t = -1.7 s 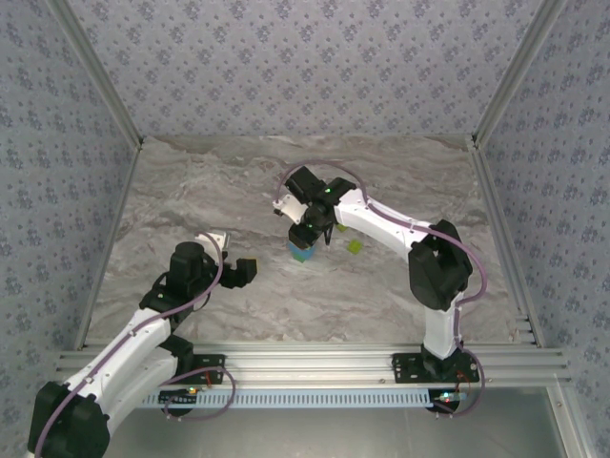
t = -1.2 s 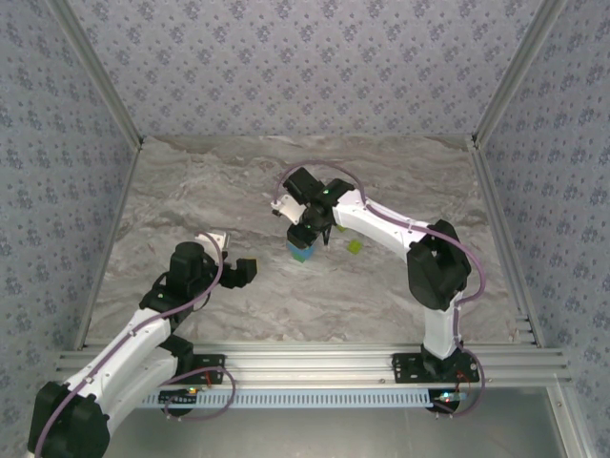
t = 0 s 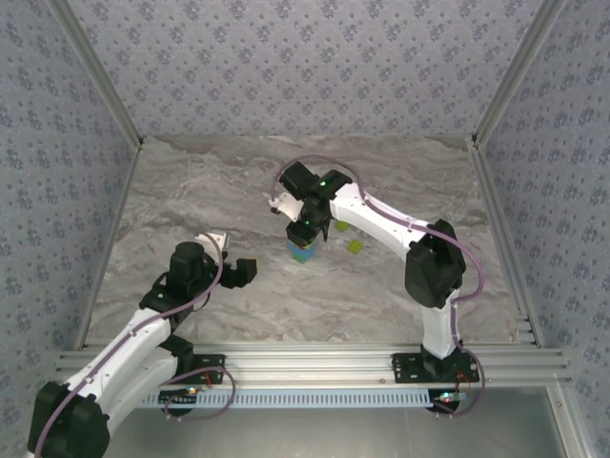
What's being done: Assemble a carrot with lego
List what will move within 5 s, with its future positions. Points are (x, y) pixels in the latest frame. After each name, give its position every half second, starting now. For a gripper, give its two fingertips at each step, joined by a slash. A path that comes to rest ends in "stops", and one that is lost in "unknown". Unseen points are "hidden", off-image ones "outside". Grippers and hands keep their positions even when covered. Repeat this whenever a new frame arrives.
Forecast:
small lime green lego brick: (355, 246) (355, 246) (355, 246) (355, 246) hidden hidden hidden (309, 241) (299, 245) (291, 245) (292, 245)
robot's left gripper: (228, 254)/(254, 260) (228, 254)/(254, 260) (228, 254)/(254, 260) (228, 254)/(254, 260) (228, 254)/(254, 260) (228, 254)/(254, 260) (228, 247)/(253, 249) (263, 237)/(276, 228) (276, 247)/(285, 235) (285, 254)/(293, 241) (289, 249)/(295, 238)
robot's right gripper: (297, 240)/(302, 234) (299, 250)/(306, 241) (297, 244)/(312, 226) (348, 231)/(369, 220) (348, 249)/(367, 237) (349, 252)/(361, 244) (345, 243)/(353, 237) (310, 250)/(315, 239) (300, 255)/(305, 243) (292, 253)/(296, 241) (291, 252)/(295, 240)

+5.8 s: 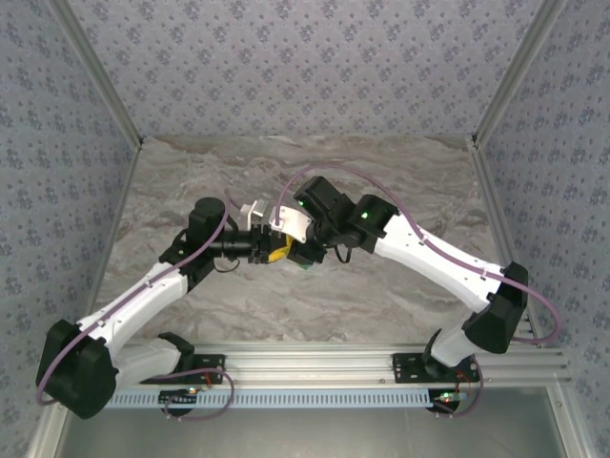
small lime green lego brick: (291, 245) (289, 244) (292, 240) (295, 233) (295, 229) (299, 227) (299, 226) (299, 226) (298, 225) (314, 233) (326, 239)
robot's left gripper: (293, 249)/(297, 243) (291, 248)/(293, 244) (295, 238)/(295, 233) (299, 231)/(298, 225) (298, 229)/(297, 222) (298, 230)/(297, 223) (298, 230)/(297, 223) (298, 230)/(297, 222) (298, 229)/(297, 222) (280, 235)/(282, 218) (282, 240)/(288, 220)
robot's right gripper: (291, 253)/(294, 241) (289, 253)/(293, 240) (296, 249)/(305, 225) (294, 248)/(299, 223) (291, 244)/(296, 224) (290, 238)/(294, 219) (289, 237)/(292, 222) (289, 239)/(292, 222) (289, 237)/(292, 224) (304, 239)/(308, 228) (328, 252)/(333, 241)

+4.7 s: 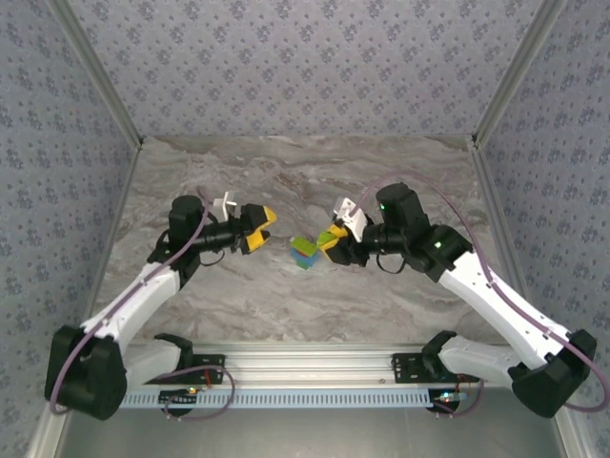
robot's left gripper: (270, 234)/(275, 218) (269, 230)/(280, 220) (255, 243)/(272, 256) (285, 239)/(294, 261) (297, 246)/(302, 269) (298, 244)/(305, 267) (300, 230)/(309, 255) (304, 234)/(312, 259) (309, 240)/(314, 257) (313, 236)/(318, 256) (315, 241)/(319, 255)

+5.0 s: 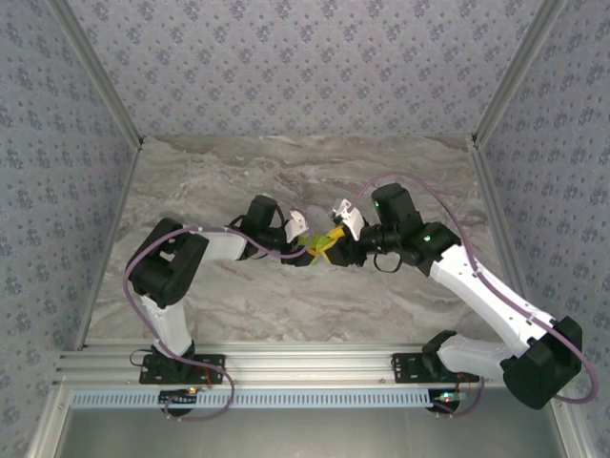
red, blue and green lego stack: (310, 252) (309, 258) (306, 267) (301, 281) (299, 287) (299, 286) (299, 284) (299, 283) (299, 284) (297, 287) (296, 289)
long lime green lego brick: (308, 241) (307, 245) (305, 251) (300, 263) (299, 268) (299, 267) (298, 266) (298, 266) (298, 267) (296, 269) (295, 271)
small lime green lego brick: (323, 242) (327, 241) (329, 240) (320, 242) (313, 249) (310, 254) (311, 252) (310, 256) (308, 259) (306, 261) (305, 264)
robot's left gripper: (315, 241)/(319, 255) (316, 245)/(318, 254) (309, 258)/(309, 267) (305, 274)/(305, 282) (303, 279)/(303, 287) (303, 278)/(303, 286) (303, 276)/(303, 284) (303, 276)/(303, 283) (302, 276)/(302, 283) (301, 279)/(301, 286) (301, 282)/(300, 289)
robot's right gripper: (321, 251)/(325, 242) (324, 252)/(328, 244) (328, 247)/(333, 240) (320, 244)/(324, 236) (309, 256)/(312, 248) (308, 263)/(311, 255) (309, 258)/(312, 251) (308, 262)/(311, 256) (307, 265)/(309, 259) (305, 268)/(306, 262) (305, 271)/(305, 266)

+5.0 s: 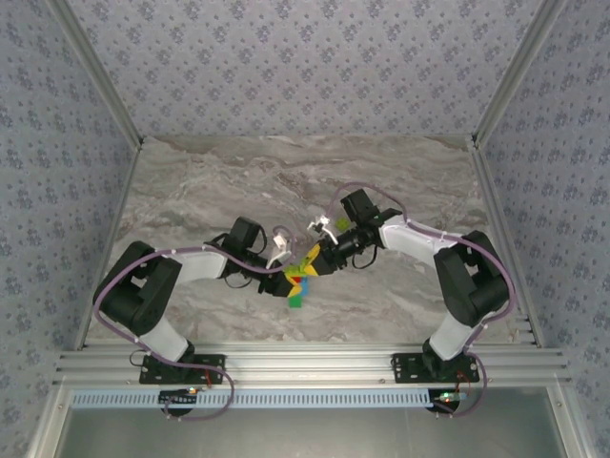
red, blue and green lego stack: (296, 289) (294, 292) (294, 286) (295, 281) (297, 274) (297, 265) hidden hidden hidden hidden hidden
long lime green lego brick: (295, 271) (293, 274) (293, 268) (294, 262) (297, 257) (297, 252) (308, 238) (308, 230) (300, 226) (291, 222) (291, 217)
small lime green lego brick: (305, 264) (302, 267) (302, 262) (302, 256) (305, 252) (305, 246) (315, 233) (314, 225) (303, 221) (293, 216) (291, 210)
robot's left gripper: (301, 282)/(300, 289) (298, 284)/(298, 291) (297, 284)/(297, 290) (298, 277)/(299, 284) (300, 267)/(301, 275) (296, 256)/(299, 265) (301, 244)/(308, 253) (289, 231)/(300, 233) (282, 235)/(292, 235) (285, 234)/(296, 234) (282, 233)/(305, 234)
robot's right gripper: (305, 271)/(305, 266) (302, 274)/(303, 269) (302, 274)/(302, 269) (304, 273)/(304, 264) (315, 261)/(322, 243) (326, 249)/(341, 233) (328, 250)/(343, 236) (330, 252)/(347, 238) stops

